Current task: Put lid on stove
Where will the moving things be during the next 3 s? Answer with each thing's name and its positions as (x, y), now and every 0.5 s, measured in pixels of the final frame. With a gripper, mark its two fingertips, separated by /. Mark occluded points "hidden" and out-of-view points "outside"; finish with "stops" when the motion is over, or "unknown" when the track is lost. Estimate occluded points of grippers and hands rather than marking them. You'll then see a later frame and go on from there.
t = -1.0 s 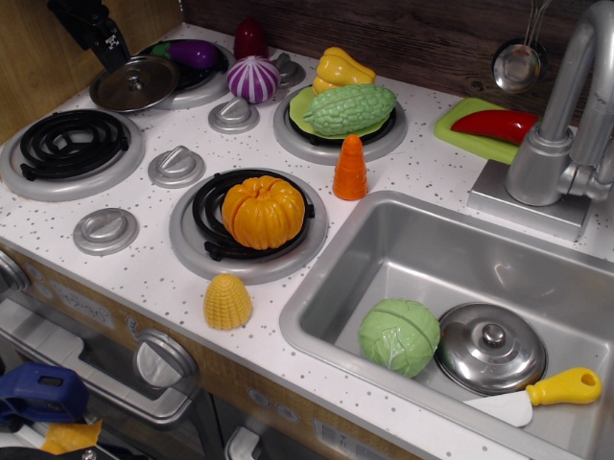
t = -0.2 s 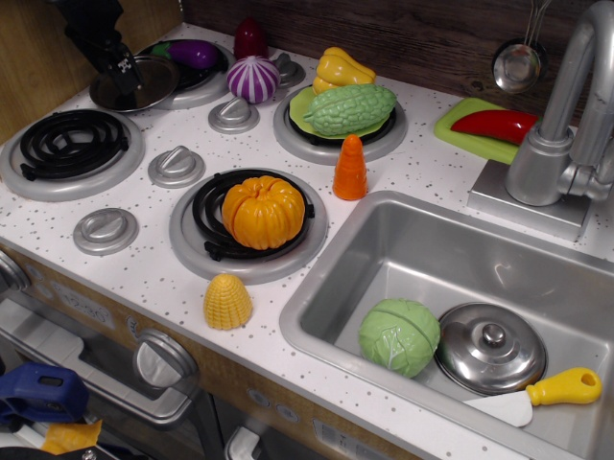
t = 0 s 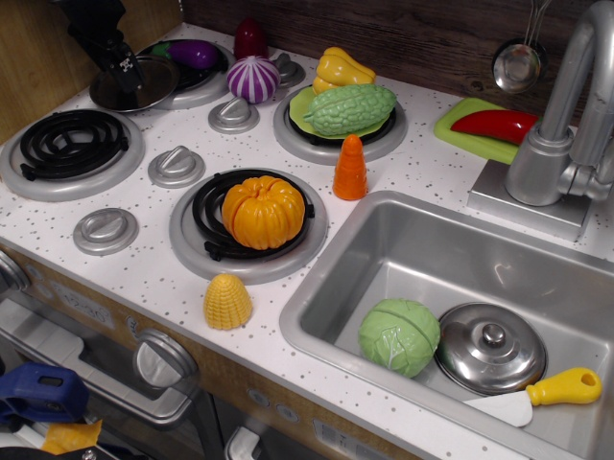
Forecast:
round metal lid: (134, 83) (134, 83) (134, 83) (149, 87) (137, 72) (115, 73) (83, 86)
black robot gripper: (131, 89)/(116, 73) (137, 86)/(125, 76) (139, 83)/(131, 78) (152, 91)/(144, 84) (143, 78)/(135, 72) (121, 78)/(113, 73) (88, 92)/(81, 85)

